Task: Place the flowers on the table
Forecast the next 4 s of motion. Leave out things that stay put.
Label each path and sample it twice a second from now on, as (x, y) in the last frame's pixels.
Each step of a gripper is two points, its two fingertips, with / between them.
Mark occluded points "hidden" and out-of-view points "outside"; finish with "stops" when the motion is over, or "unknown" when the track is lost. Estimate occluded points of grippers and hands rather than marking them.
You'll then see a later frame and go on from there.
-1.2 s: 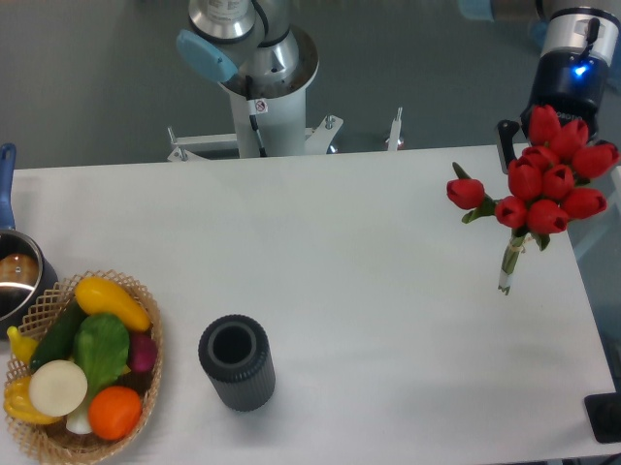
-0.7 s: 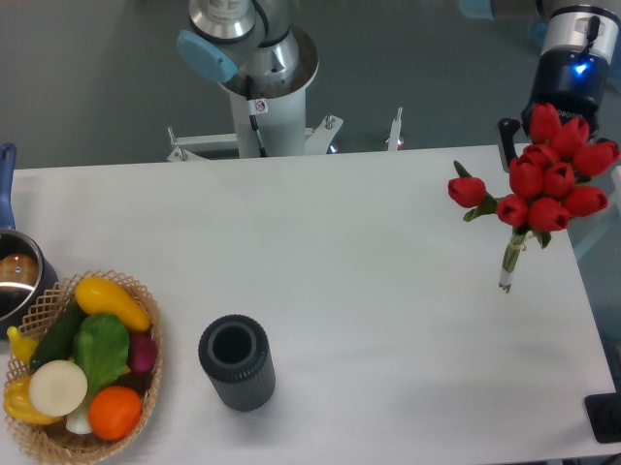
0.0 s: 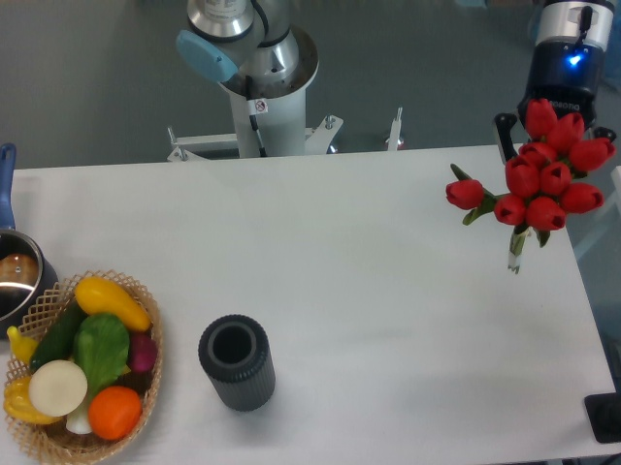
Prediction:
red tulip bouquet: (538, 183) (514, 197) (460, 257) (437, 280) (422, 293) (414, 305) stops
gripper: (544, 206)/(528, 204) (533, 198)/(515, 197) (480, 247)/(465, 244) (455, 270)/(442, 267) (435, 289)/(423, 285) (434, 293)/(417, 287) (465, 298)/(414, 280) (524, 260)/(460, 254) (583, 199)/(509, 202)

